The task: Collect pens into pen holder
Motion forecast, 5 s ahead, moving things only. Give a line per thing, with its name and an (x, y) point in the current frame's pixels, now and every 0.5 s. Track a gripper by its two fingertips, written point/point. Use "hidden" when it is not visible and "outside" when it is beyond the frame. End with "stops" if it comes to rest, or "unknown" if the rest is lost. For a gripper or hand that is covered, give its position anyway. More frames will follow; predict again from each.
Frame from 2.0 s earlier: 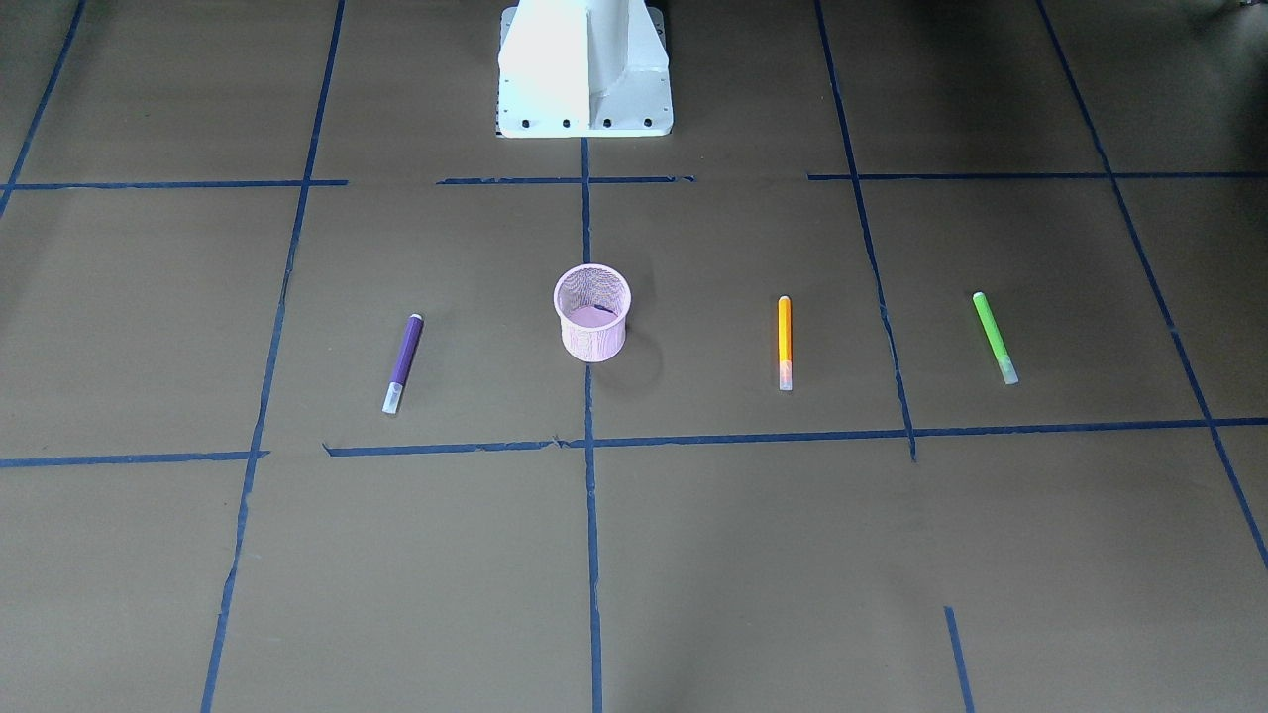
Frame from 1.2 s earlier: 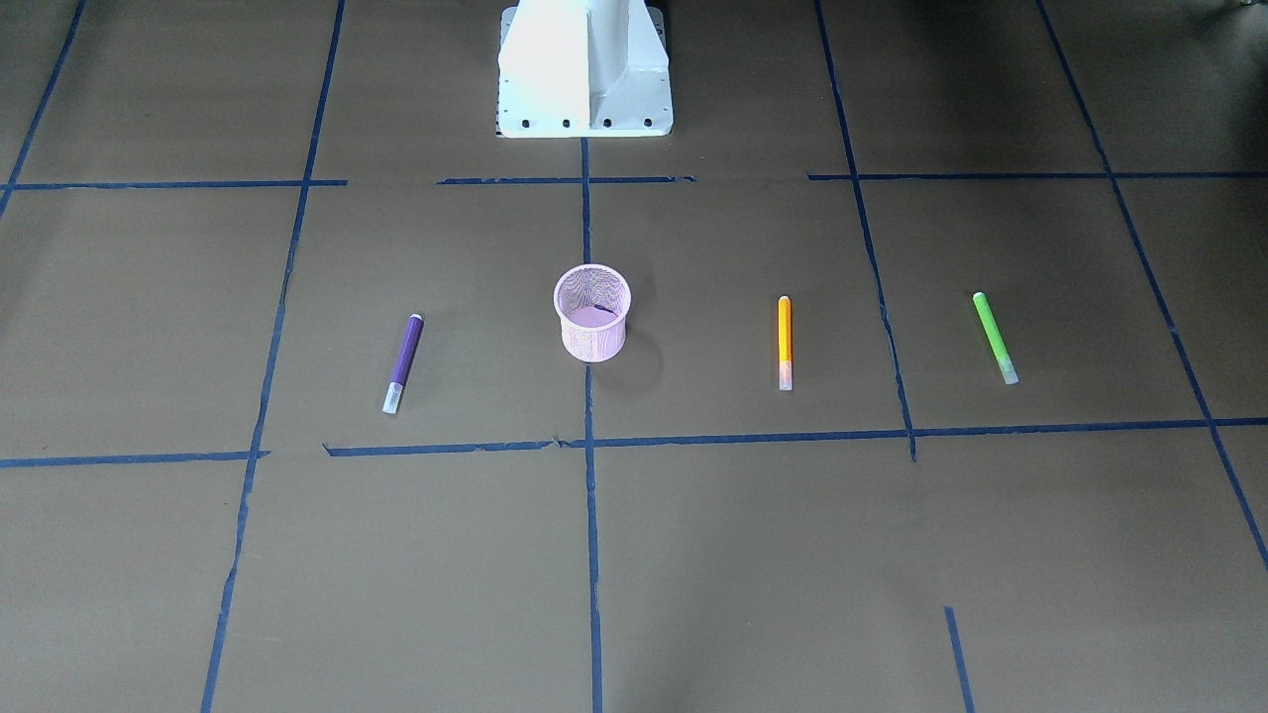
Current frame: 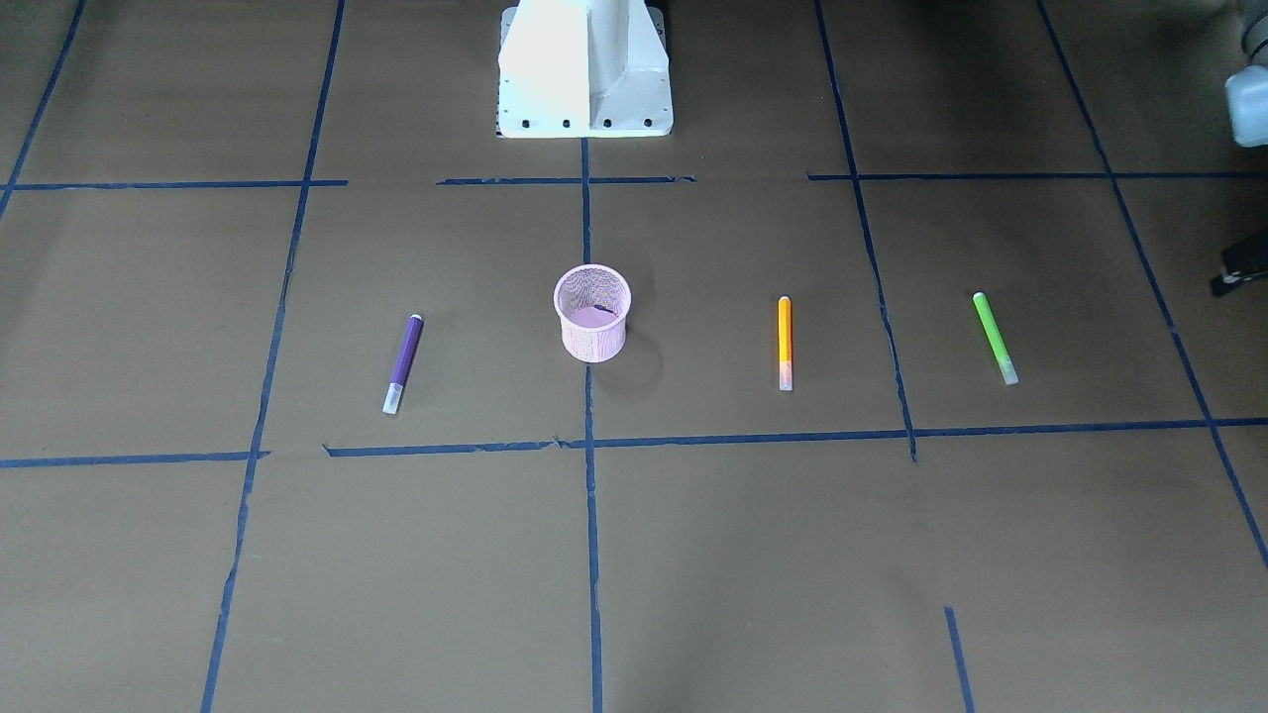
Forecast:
green pen: (995, 337) (995, 337) (995, 337) (995, 337) (995, 337) (995, 337) (995, 337) (995, 337) (912, 334) (808, 317) (696, 286)
robot's left gripper: outside/(1213, 293) (1137, 335)/(1066, 330) (1020, 338)/(957, 346) (1016, 341)/(954, 350) (1024, 352)/(963, 359) (1012, 358)/(975, 362) (1007, 362)/(993, 364) (1009, 363)/(998, 364) (950, 368)/(937, 367) (783, 345)/(769, 340) (645, 294)/(632, 285)

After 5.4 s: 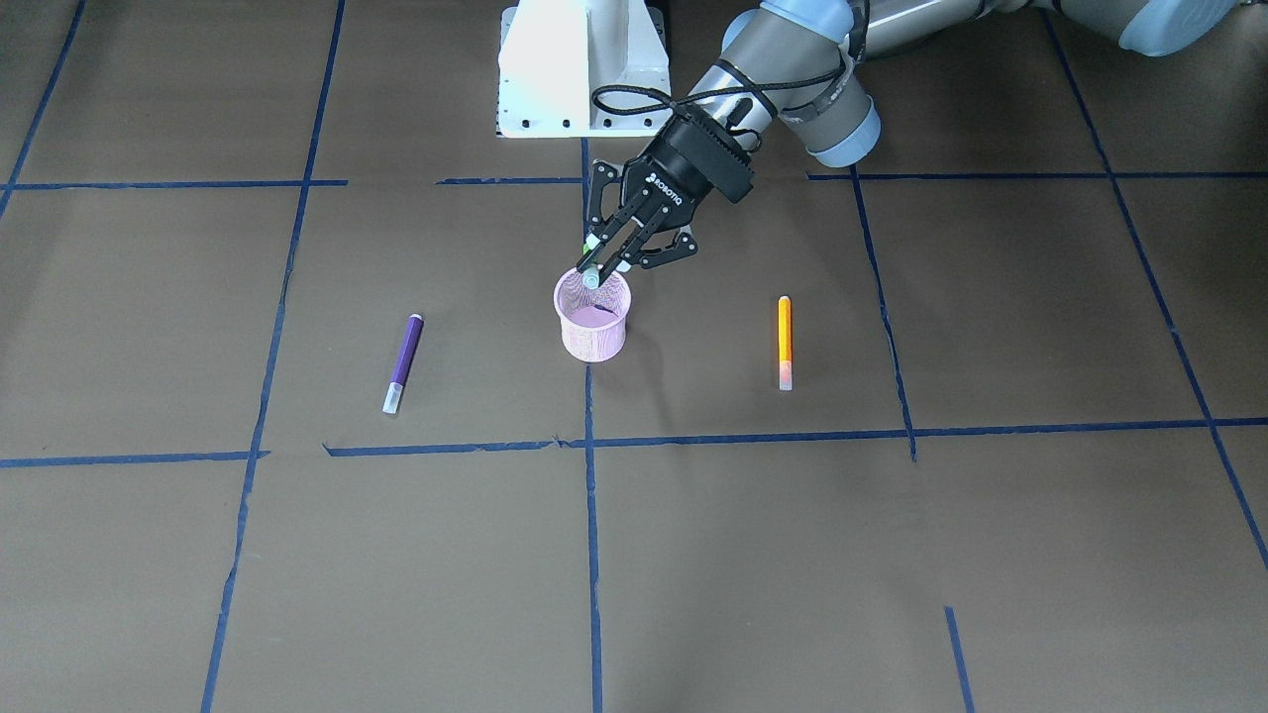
green pen: (596, 257) (599, 274) (601, 291) (602, 304) (599, 308) stops
robot's left gripper: (593, 283)/(581, 274) (595, 324)/(583, 315) (604, 341)/(592, 332) (597, 332)/(581, 319) (626, 333)/(567, 288) (714, 329)/(641, 289) (852, 292)/(779, 263) (908, 295)/(840, 282) (916, 291)/(849, 286) stops

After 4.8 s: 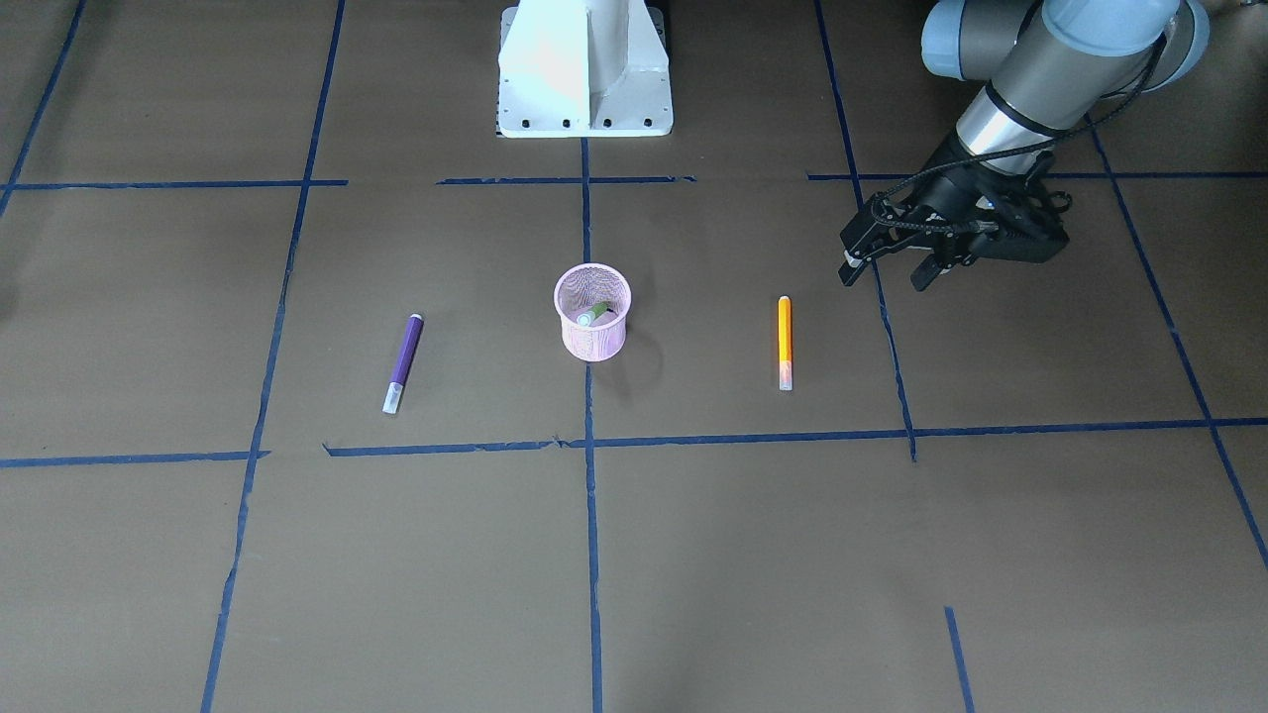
yellow pen: hidden hidden hidden hidden hidden hidden (90, 322) (348, 291) (513, 271) (563, 277) (587, 296)
robot's left gripper: (912, 286)/(845, 281) (909, 280)/(843, 274) (908, 279)/(842, 272) (907, 278)/(840, 271) (909, 280)/(843, 274) (885, 284)/(820, 279) (872, 294)/(807, 292) (874, 311)/(811, 313) stops
robot's right gripper: outside outside outside outside outside outside (96, 343)/(83, 349) (370, 306)/(356, 313) (533, 273)/(520, 279) (579, 283)/(565, 289) (600, 303)/(587, 308)

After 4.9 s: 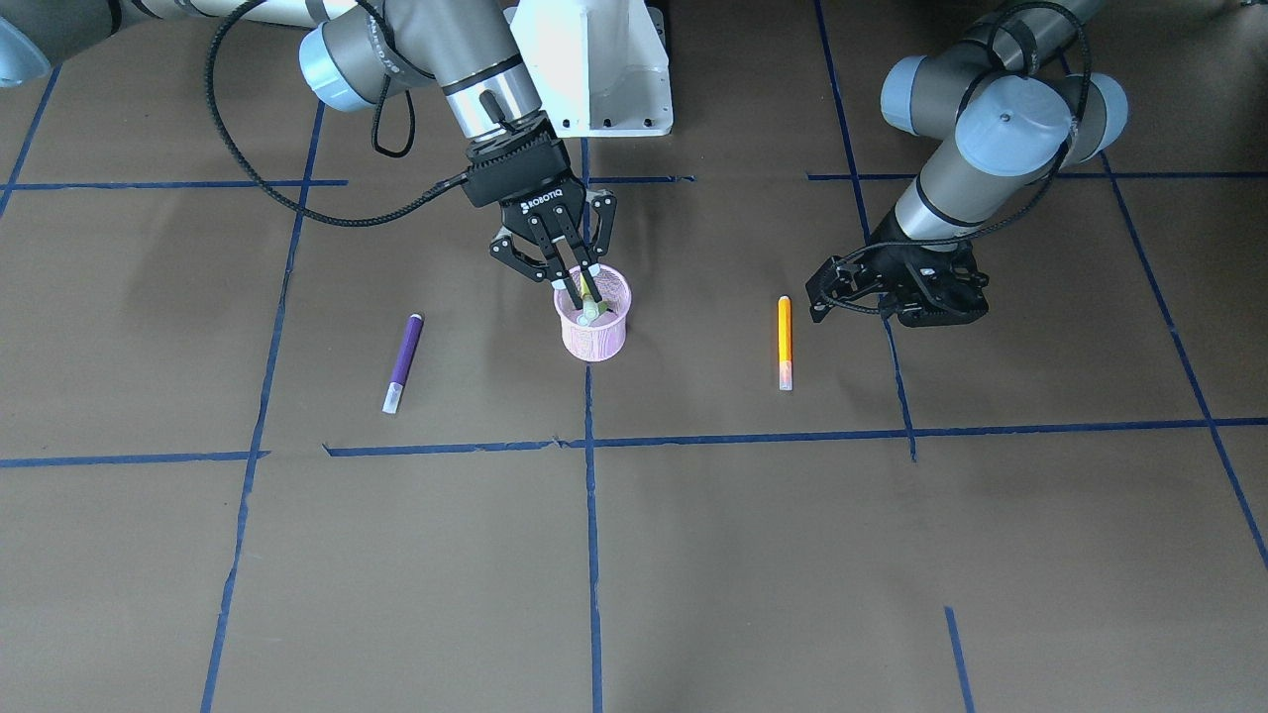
robot's left gripper: (879, 314)/(816, 317) (879, 314)/(817, 317) (880, 314)/(816, 317) (854, 319)/(791, 320) (836, 331)/(772, 328) (831, 347)/(764, 342) (816, 349)/(755, 345) (815, 351)/(757, 347) (810, 353)/(761, 351) (796, 355)/(774, 354) (796, 358)/(783, 357)
robot's right gripper: (598, 302)/(585, 308) (605, 305)/(593, 310) (613, 307)/(580, 319) (639, 276)/(563, 305) (586, 281)/(508, 306) (503, 270)/(420, 281) (488, 272)/(404, 282) (484, 270)/(400, 279) stops

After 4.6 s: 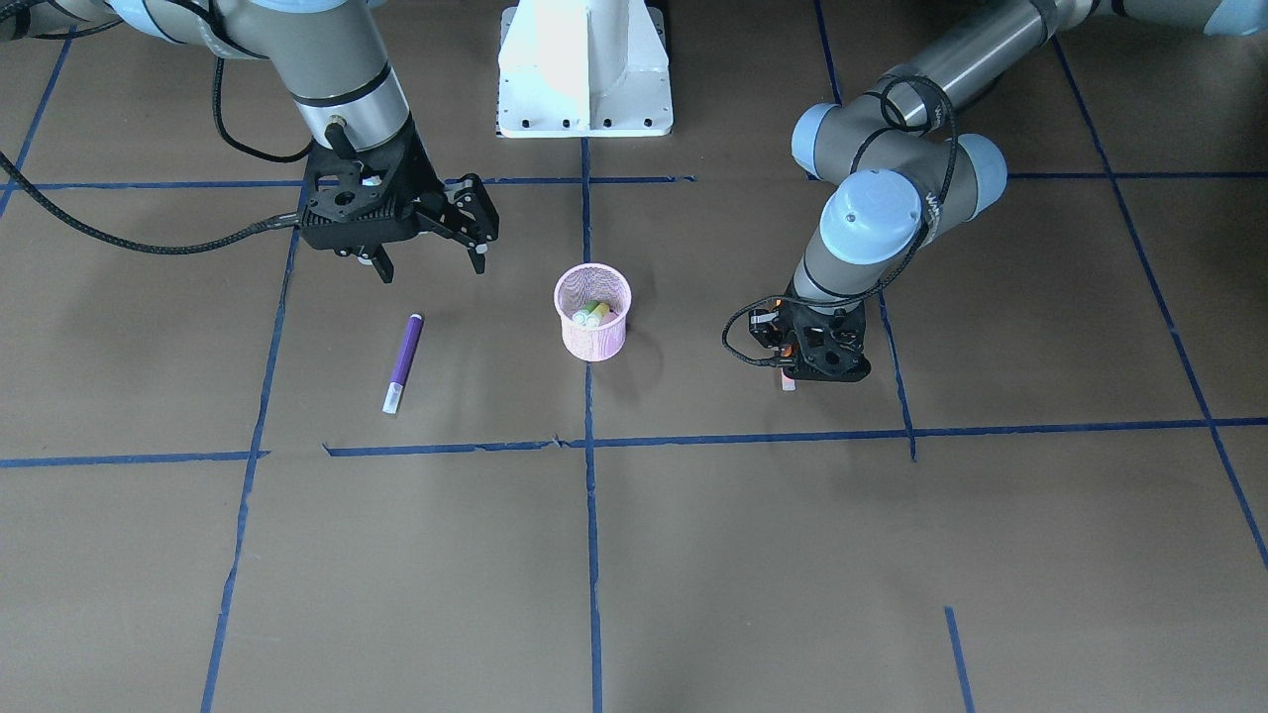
orange pen: (785, 345) (790, 349) (745, 311) (701, 286) (662, 294) (624, 303) (606, 308) stops
robot's left gripper: (794, 355)/(777, 354) (797, 358)/(785, 357) (768, 324)/(755, 321) (687, 298)/(673, 292) (627, 321)/(615, 312) (607, 320)/(596, 312) (607, 329)/(596, 321) (616, 331)/(582, 307) (643, 331)/(582, 291) (728, 318)/(658, 288) (844, 309)/(773, 283)
robot's right gripper: (479, 269)/(395, 278) (476, 270)/(392, 279) (461, 272)/(377, 280) (456, 273)/(372, 281) (449, 276)/(366, 282) (435, 277)/(352, 284) (433, 278)/(350, 284) (432, 278)/(349, 285) (432, 286)/(349, 291) (427, 317)/(347, 317) (429, 373)/(355, 365)

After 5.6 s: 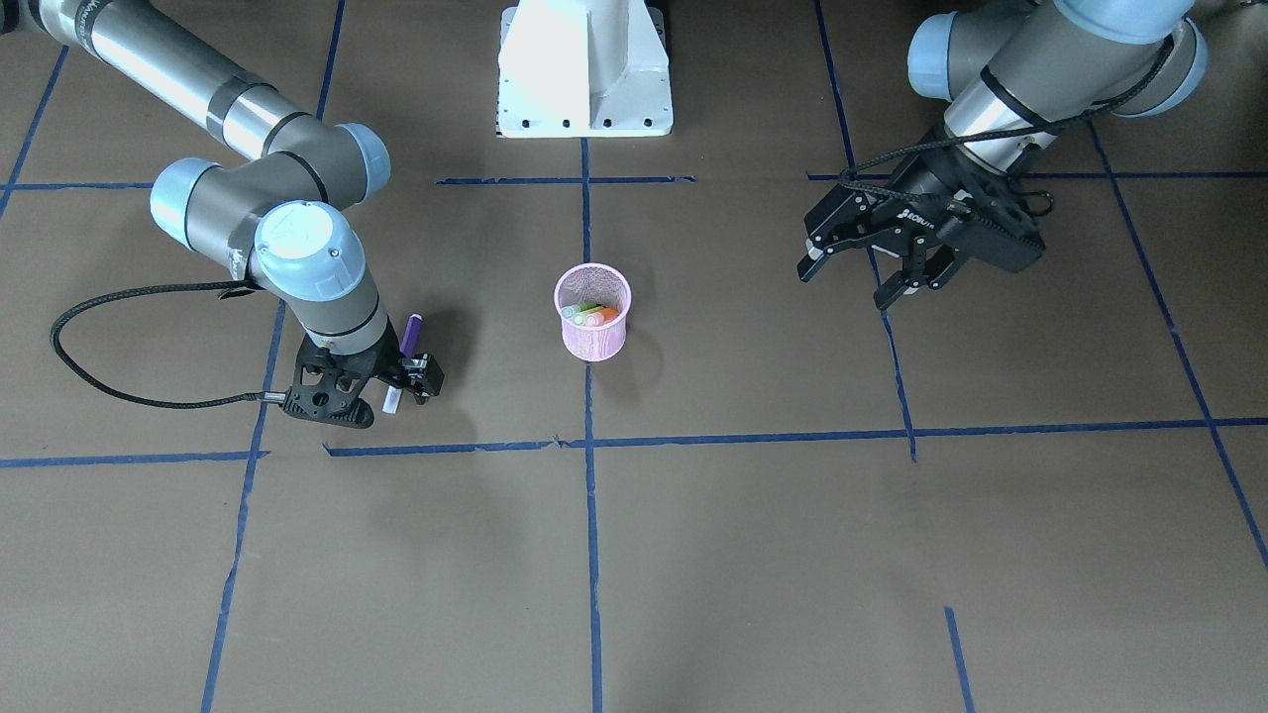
purple pen: (402, 362) (402, 362) (404, 361) (411, 356) (417, 351) (429, 343) (464, 325) (522, 288) (573, 259) (586, 268) (599, 277)
robot's left gripper: (872, 304)/(802, 277) (873, 303)/(803, 276) (874, 304)/(803, 277) (873, 304)/(803, 277) (874, 305)/(804, 279) (875, 304)/(804, 279) (888, 305)/(819, 282) (891, 308)/(823, 287) (894, 310)/(826, 290) (900, 310)/(833, 290) (904, 310)/(836, 291)
robot's right gripper: (422, 399)/(353, 387) (423, 401)/(357, 389) (425, 397)/(366, 387) (413, 395)/(387, 391) (411, 390)/(398, 388) (430, 373)/(417, 372) (475, 345)/(460, 347) (547, 300)/(531, 303) (588, 271)/(572, 278) (597, 276)/(583, 282) (612, 288)/(598, 294)

